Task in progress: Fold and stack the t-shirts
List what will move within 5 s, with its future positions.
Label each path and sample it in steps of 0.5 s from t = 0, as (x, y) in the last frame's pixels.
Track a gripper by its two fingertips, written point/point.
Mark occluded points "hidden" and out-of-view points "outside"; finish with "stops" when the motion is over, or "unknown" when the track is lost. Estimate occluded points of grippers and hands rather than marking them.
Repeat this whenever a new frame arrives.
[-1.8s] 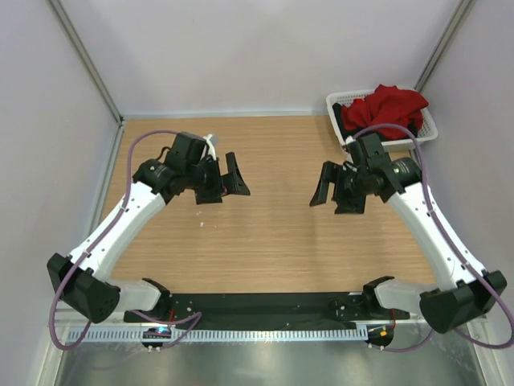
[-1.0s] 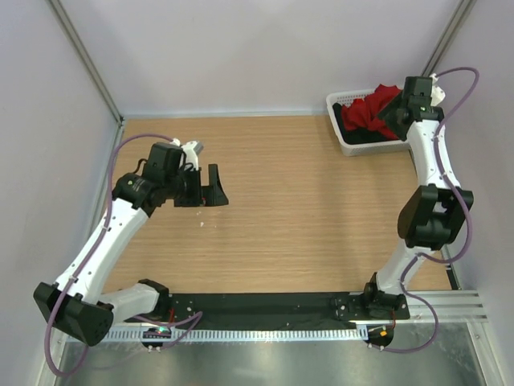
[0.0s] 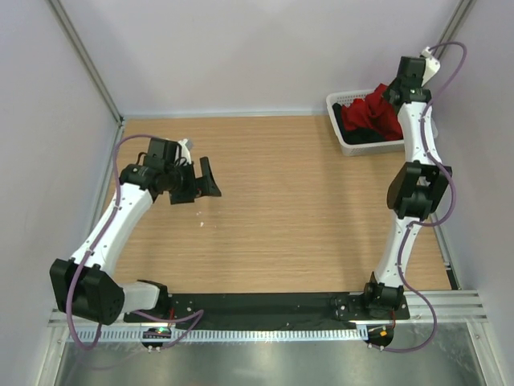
dark red t-shirt: (381, 112) (397, 112) (358, 176) (293, 261) (285, 245) (276, 229) (272, 224) (271, 224) (271, 224) (270, 223) (270, 219)
robot's left gripper: (195, 199)/(220, 193) (195, 198)/(219, 192) (198, 201)/(220, 192) (231, 215)/(254, 208) (243, 218)/(267, 215) (227, 211)/(252, 209) (227, 201)/(252, 198) (251, 217)/(276, 215) (254, 221)/(274, 218) (262, 220)/(263, 220) (249, 204)/(250, 204)
robot's right gripper: (390, 96)/(390, 96) (446, 13)/(446, 13) (297, 133)/(306, 137) (307, 204)/(329, 210) (308, 239)/(328, 248) (288, 216)/(288, 216) (290, 186)/(307, 197) (306, 188)/(324, 196) (305, 191)/(321, 197) (310, 191)/(313, 192) (344, 189)/(344, 189)

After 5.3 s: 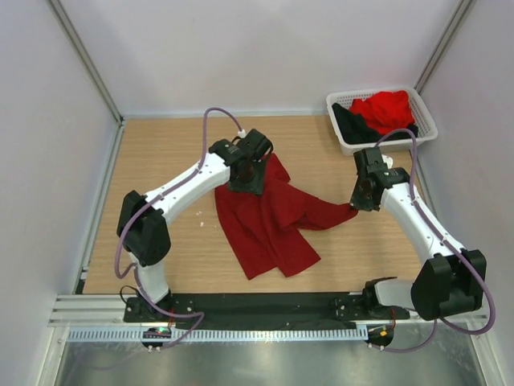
dark red t-shirt: (271, 216) (273, 215) (269, 213) (258, 213) stops
robot's left gripper: (241, 192)/(256, 194) (288, 240)/(300, 243) (270, 262)/(277, 263) (224, 254)/(231, 255) (250, 252)/(258, 253) (260, 274)/(270, 276) (255, 282)/(262, 283) (242, 269)/(242, 269) (209, 259)/(209, 259) (203, 245)/(203, 245) (202, 243)/(202, 243)
robot's right gripper: (359, 208)/(359, 208) (357, 201)/(357, 201) (353, 203)/(353, 203) (346, 207)/(346, 207) (343, 208)/(343, 208) (343, 208)/(343, 208) (344, 208)/(344, 208) (351, 182)/(351, 182) (308, 259)/(315, 257) (312, 243)/(327, 249) (318, 262)/(326, 270)

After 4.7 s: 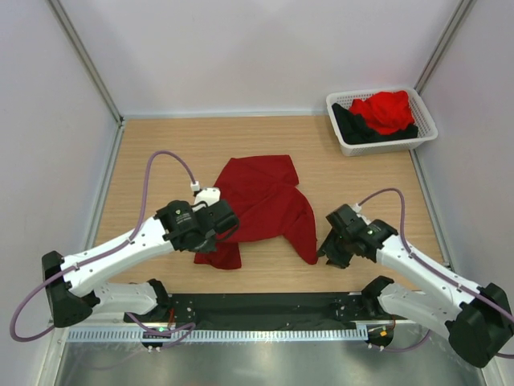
dark red t-shirt: (258, 209) (258, 209) (258, 209) (258, 209) (257, 204) (257, 197) (266, 181) (270, 157) (282, 166) (294, 180) (262, 113)
robot's left gripper: (202, 244)/(202, 244) (202, 243)/(202, 243) (202, 243)/(202, 243) (202, 243)/(202, 243) (202, 244)/(202, 244) (197, 196)/(197, 196) (171, 158)/(171, 158) (128, 120)/(128, 120) (69, 121)/(69, 121) (119, 102)/(119, 102) (132, 36)/(132, 36)
robot's right gripper: (318, 256)/(327, 262) (315, 262)/(323, 270) (313, 256)/(322, 264) (312, 258)/(318, 264) (317, 262)/(317, 262) (351, 167)/(351, 167) (397, 114)/(397, 114) (433, 57)/(433, 57) (495, 57)/(495, 57) (464, 38)/(464, 38) outside

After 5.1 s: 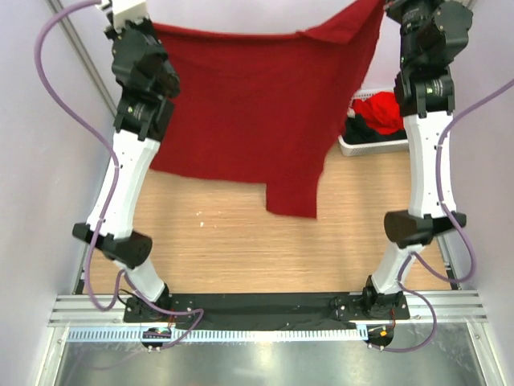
dark red t-shirt: (257, 103) (254, 58) (269, 70) (266, 108) (251, 103) (252, 57) (266, 128) (250, 197) (248, 203) (246, 198) (244, 193)
robot's left gripper: (121, 20)/(121, 20) (120, 13)/(120, 13) (78, 15)/(78, 15) (44, 1)/(44, 1) outside outside (137, 157)/(137, 157) (143, 241)/(144, 240) (143, 254)/(144, 253) (143, 246)/(144, 245) (142, 243)/(143, 242)
robot's right gripper: outside outside outside outside outside outside (368, 126)/(368, 126) (344, 253)/(344, 253) (340, 266)/(340, 266) (330, 213)/(330, 213) (321, 185)/(321, 185)

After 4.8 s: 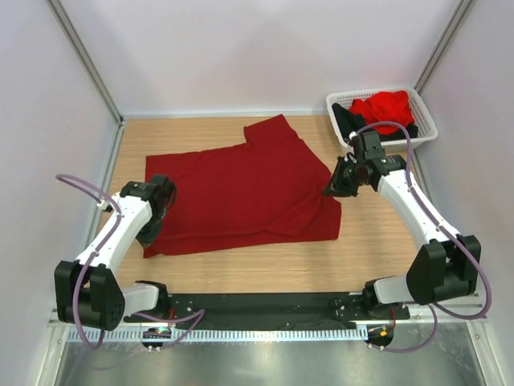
robot's left gripper: (143, 245)/(144, 244) (141, 240)/(142, 239) (141, 236)/(142, 235) (143, 235)/(143, 234) (144, 234)/(144, 234) (145, 236)/(146, 235) (142, 233)/(145, 231) (127, 230)/(146, 215) (136, 252)/(154, 230) (145, 259)/(162, 237) (148, 267)/(161, 247)
robot's right gripper: (324, 193)/(324, 193) (317, 181)/(317, 181) (315, 176)/(315, 176) (312, 174)/(312, 174) (313, 170)/(313, 170) (312, 166)/(312, 166) (311, 169)/(311, 169) (308, 166)/(308, 166) (303, 160)/(320, 168) (338, 191)/(353, 199) (332, 211)/(346, 218)

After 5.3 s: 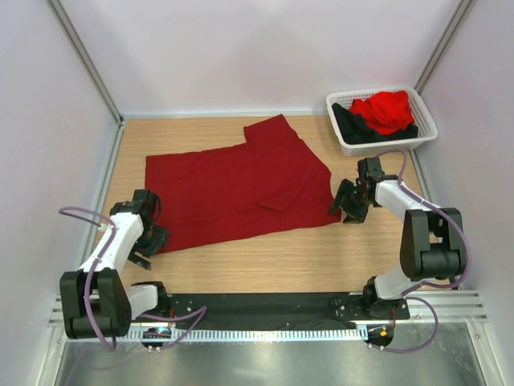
dark red t-shirt: (243, 190) (243, 190) (247, 192) (254, 194) stops
robot's left gripper: (149, 268)/(161, 248) (148, 270)/(159, 250) (141, 268)/(155, 246) (140, 244)/(157, 226) (149, 238)/(167, 220) (150, 239)/(167, 221) (151, 239)/(168, 222) (152, 239)/(168, 222) (152, 239)/(169, 222) (152, 232)/(162, 223) (149, 233)/(158, 226)
robot's right gripper: (329, 213)/(344, 221) (333, 218)/(341, 223) (350, 227)/(350, 227) (334, 196)/(353, 203) (320, 186)/(326, 189) (317, 181)/(324, 183) (315, 180)/(324, 183) (315, 182)/(321, 183) (321, 177)/(321, 177) (322, 175)/(322, 175) (321, 170)/(321, 170)

